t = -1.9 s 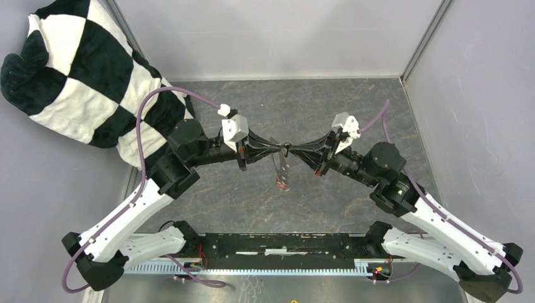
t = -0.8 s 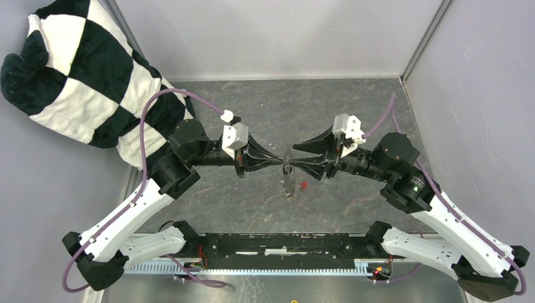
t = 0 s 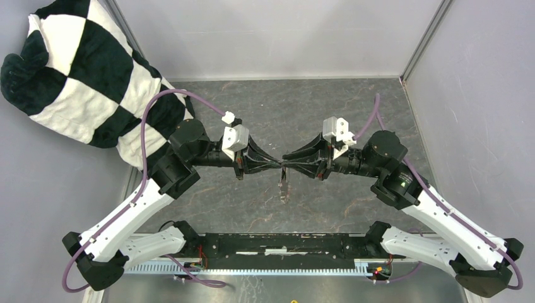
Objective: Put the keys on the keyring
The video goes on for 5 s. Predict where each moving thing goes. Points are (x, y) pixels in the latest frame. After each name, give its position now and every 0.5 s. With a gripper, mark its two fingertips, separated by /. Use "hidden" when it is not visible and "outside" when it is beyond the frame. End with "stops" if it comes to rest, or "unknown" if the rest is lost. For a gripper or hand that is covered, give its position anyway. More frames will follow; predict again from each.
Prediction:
large flat metal keyring: (283, 177) (282, 181) (280, 181) (276, 179) (275, 180) (280, 176) (284, 164) (283, 166) (280, 164) (279, 168) (286, 167)
key with red tag: (283, 195) (292, 193) (286, 194) (271, 195) (271, 198) (282, 195) (283, 184) (286, 181) (281, 185) (277, 186) (287, 189)
key with black tag: (283, 172) (283, 173) (282, 174) (281, 174) (280, 174) (280, 168) (284, 156) (284, 153) (289, 154) (289, 161) (284, 162)
robot's left gripper: (282, 165)/(282, 165) (281, 166)/(281, 168) (279, 159)/(278, 170) (277, 164)/(276, 170) (276, 169)/(276, 169) (278, 168)/(278, 168) (282, 149)/(282, 149) (283, 150)/(283, 150) (281, 150)/(281, 150) (281, 153)/(281, 153) (282, 155)/(282, 155)
robot's right gripper: (282, 161)/(283, 156) (282, 161)/(282, 161) (280, 165)/(280, 165) (280, 164)/(280, 164) (278, 165)/(278, 165) (281, 164)/(283, 153) (291, 167)/(296, 148) (285, 152)/(289, 143) (290, 150)/(290, 150) (284, 157)/(286, 151) (291, 158)/(295, 144)

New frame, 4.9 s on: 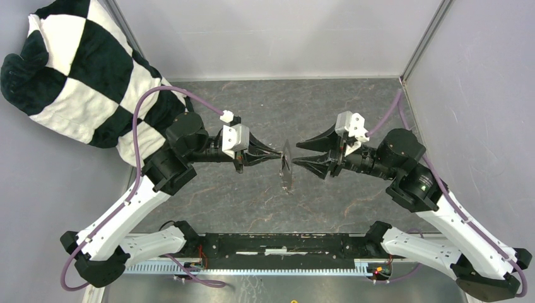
large flat metal keyring: (287, 167) (279, 170) (281, 169) (278, 158) (274, 147) (272, 142) (286, 146) hidden (283, 159) (278, 158) (274, 159)
key with red tag: (288, 189) (285, 190) (287, 191) (284, 180) (279, 167) (278, 164) (295, 168) hidden (309, 154) (305, 156) (303, 157)
key with black tag: (284, 162) (283, 162) (283, 160) (281, 151) (278, 141) (277, 142) hidden hidden (274, 157) (269, 154) (265, 154)
robot's left gripper: (282, 155)/(282, 155) (282, 159)/(282, 159) (281, 159)/(281, 159) (278, 144)/(278, 144) (275, 133)/(275, 133) (274, 132)/(274, 132) (260, 112)/(276, 134) (223, 111)/(243, 125) (203, 116)/(225, 125) stops
robot's right gripper: (292, 157)/(296, 144) (284, 159)/(285, 154) (283, 158)/(283, 158) (289, 167)/(302, 141) (273, 170)/(285, 146) (274, 152)/(274, 152) (291, 157)/(291, 157) (315, 152)/(315, 152) (297, 158)/(297, 158) (278, 171)/(286, 152) (284, 164)/(300, 145)

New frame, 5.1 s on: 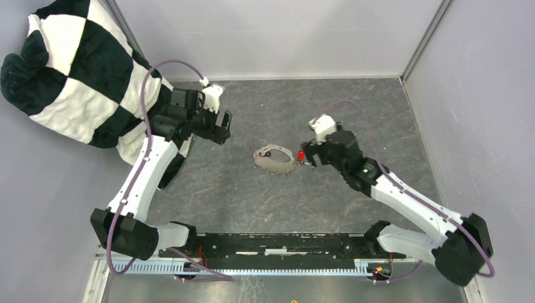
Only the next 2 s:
robot's left gripper: (208, 125)/(228, 135) (200, 144)/(220, 149) (197, 146)/(217, 149) (195, 139)/(215, 142) (194, 140)/(215, 143)
robot's right gripper: (307, 152)/(327, 139) (365, 164)/(389, 168) (371, 151)/(395, 157) (365, 147)/(390, 150) (364, 147)/(389, 150)

